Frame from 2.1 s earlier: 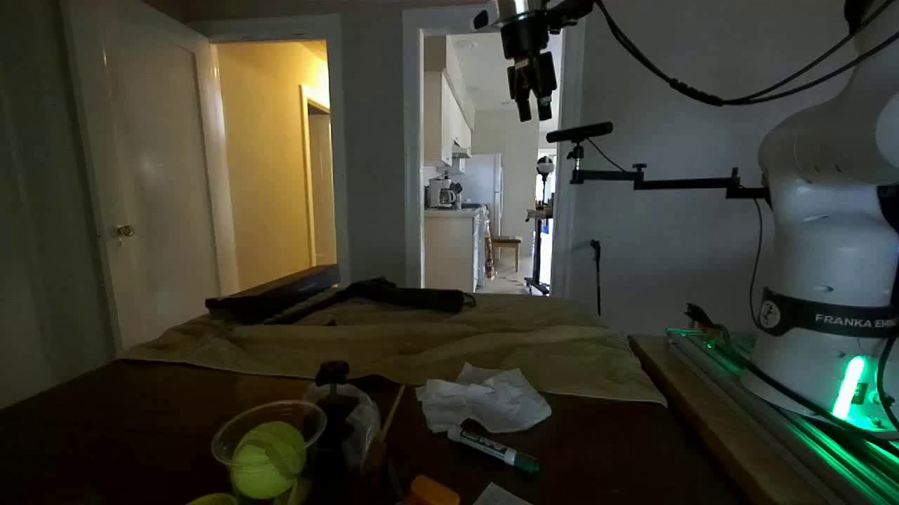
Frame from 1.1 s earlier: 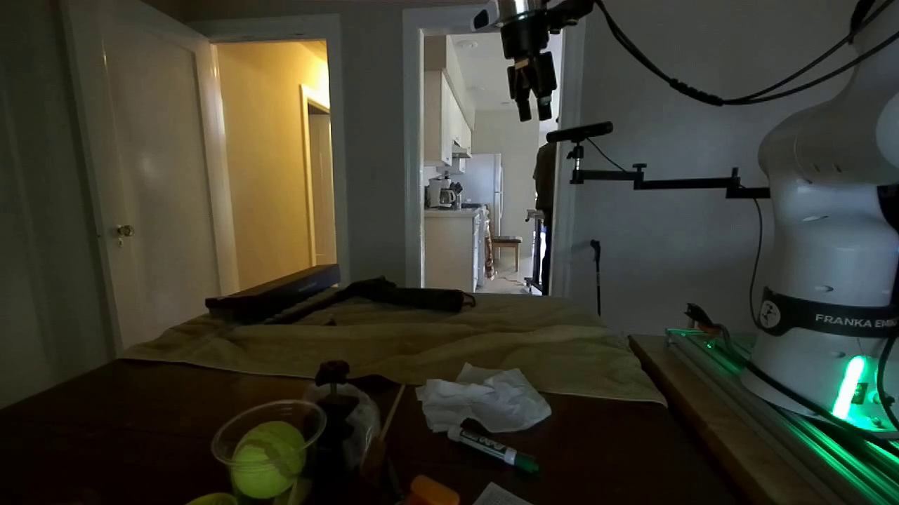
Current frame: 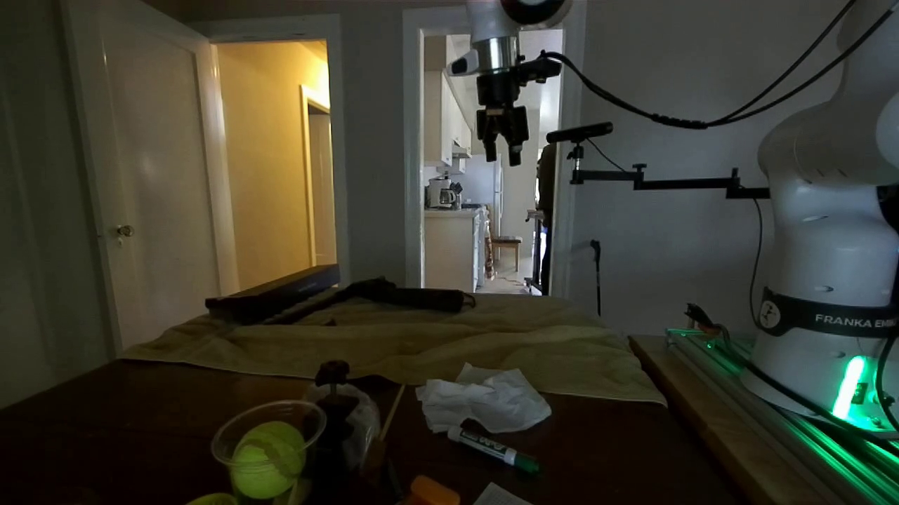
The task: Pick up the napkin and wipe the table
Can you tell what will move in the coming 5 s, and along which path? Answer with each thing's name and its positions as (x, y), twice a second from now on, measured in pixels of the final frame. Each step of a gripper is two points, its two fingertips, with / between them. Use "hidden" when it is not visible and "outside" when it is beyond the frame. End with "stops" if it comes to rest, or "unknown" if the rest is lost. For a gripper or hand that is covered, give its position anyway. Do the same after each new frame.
white paper napkin: (483, 401) (483, 401) (483, 401) (483, 401) (483, 401) (483, 401) (483, 401) (483, 401) (480, 398) (472, 390) (466, 380)
gripper: (492, 161)/(513, 165) (472, 194)/(490, 205) (469, 200)/(477, 212) (474, 204)/(479, 217) (473, 255)/(476, 270) (464, 306)/(463, 327) (478, 347)/(484, 376) (483, 371)/(494, 401) (478, 389)/(490, 409) (480, 390)/(483, 394) (482, 389)/(483, 390)

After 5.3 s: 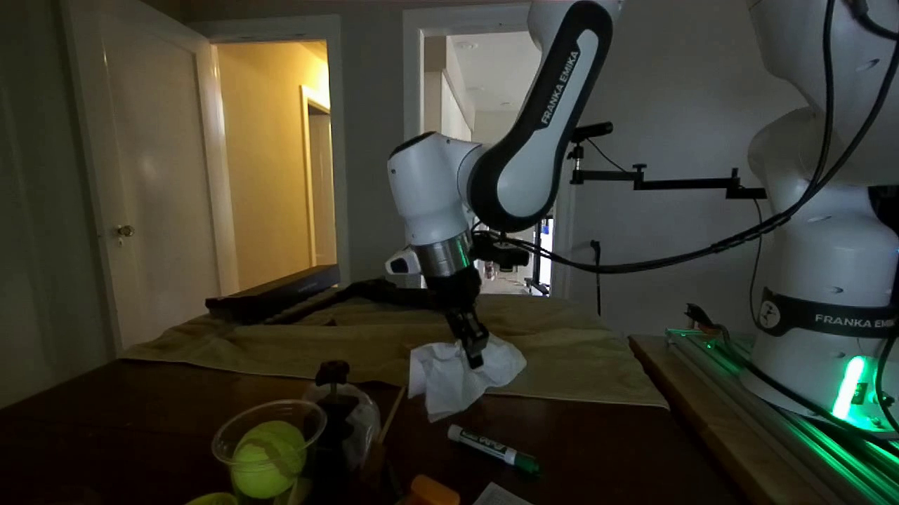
white paper napkin: (462, 373) (443, 320) (410, 285) (390, 274) (385, 274) (363, 270) (307, 280) (270, 302) (260, 333) (256, 354) (252, 363)
gripper: (475, 366)/(476, 366) (459, 315)/(460, 316) (424, 280)/(424, 281) (400, 272)/(400, 273) (398, 273)/(398, 273) (383, 271)/(383, 271) (323, 271)/(323, 271) (278, 300)/(278, 300) (270, 331)/(271, 331) (278, 348)/(278, 349) (270, 357)/(271, 358)

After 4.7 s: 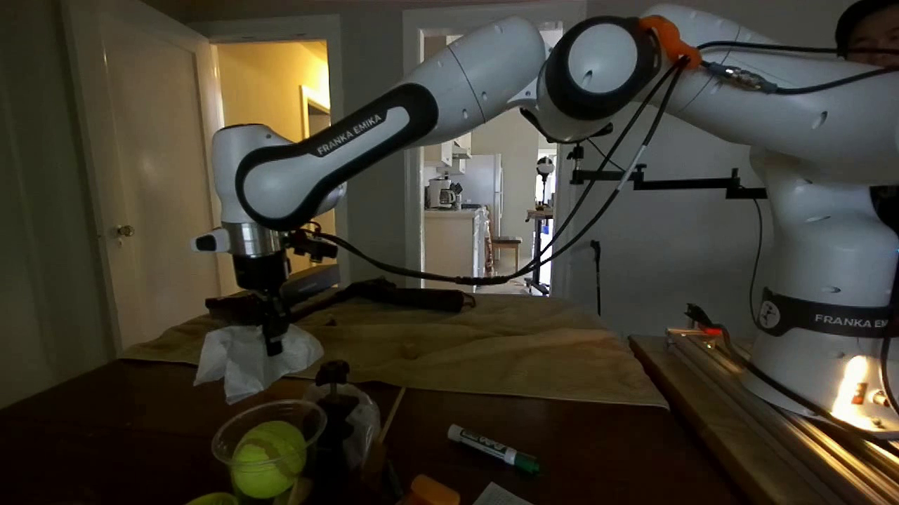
white paper napkin: (256, 359) (250, 364) (249, 361) (232, 395) (204, 425) (207, 416) (237, 392) (224, 419) (237, 406) (246, 397) (238, 411)
gripper: (276, 352)/(276, 352) (270, 357)/(270, 357) (268, 353)/(269, 353) (258, 382)/(258, 382) (217, 426)/(218, 427) (234, 403)/(235, 404) (268, 372)/(269, 372) (241, 418)/(242, 418) (261, 393)/(262, 394) (271, 380)/(272, 381) (251, 415)/(252, 415)

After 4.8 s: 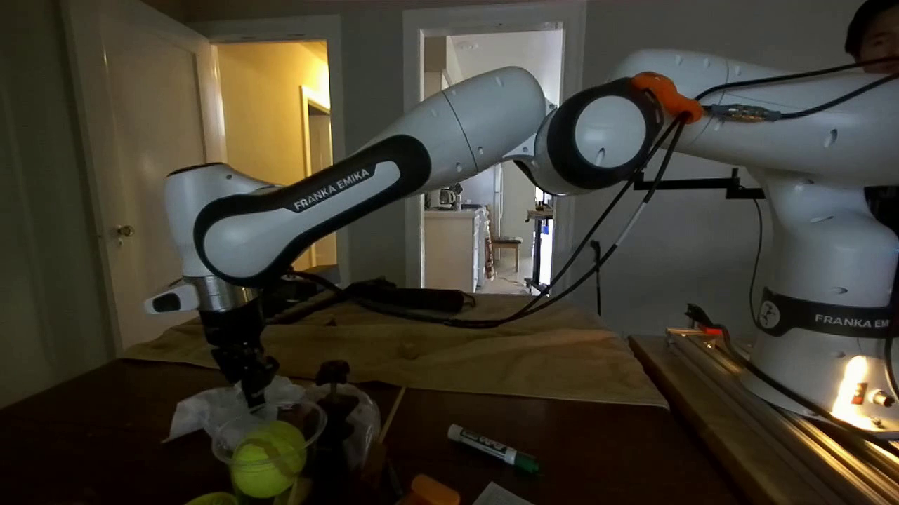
white paper napkin: (236, 412) (241, 410) (254, 392) (247, 370) (233, 334) (266, 303) (290, 321) (296, 334) stops
gripper: (258, 405)/(259, 406) (257, 408)/(258, 409) (280, 380)/(281, 380) (268, 369)/(269, 370) (253, 330)/(253, 331) (284, 303)/(283, 304) (308, 320)/(307, 321) (311, 332)/(300, 340) (255, 290)/(238, 304) (187, 341)/(162, 369) (162, 359)/(136, 402)

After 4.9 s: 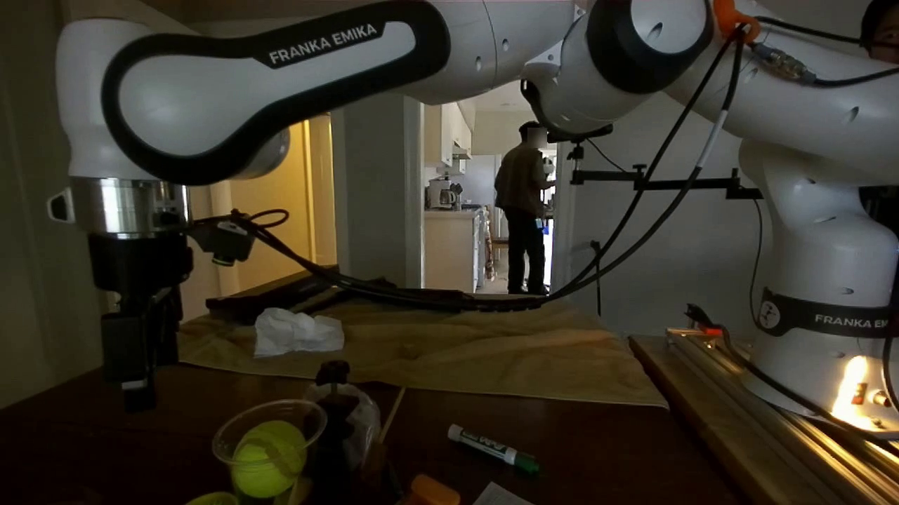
gripper: (169, 362)/(145, 404) (136, 337)/(103, 379) (110, 274)/(80, 300) (104, 286)/(56, 306) outside outside outside (44, 28)/outside outside outside (332, 111)/outside

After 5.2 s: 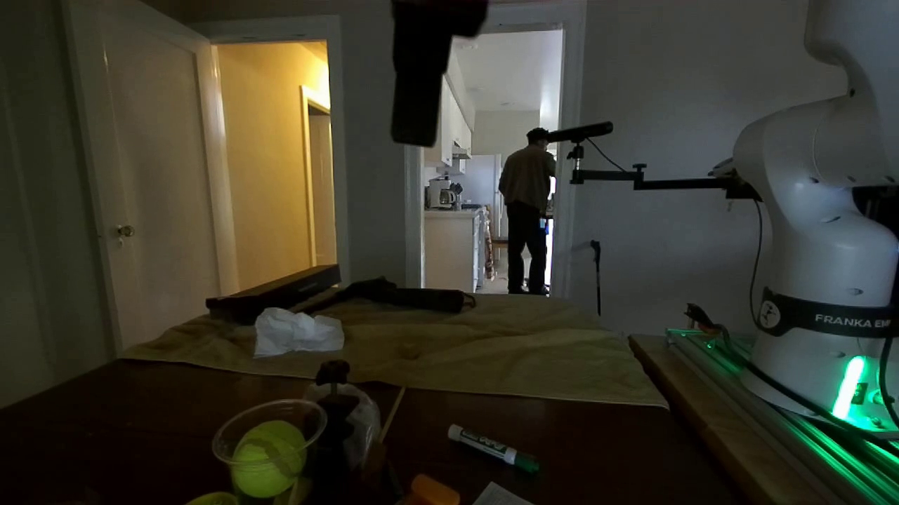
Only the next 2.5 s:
gripper: (406, 132)/(423, 18) (496, 155)/(503, 82) (521, 155)/(501, 84) (548, 150)/(513, 83) (553, 124)/(538, 45) (593, 130)/(593, 56)

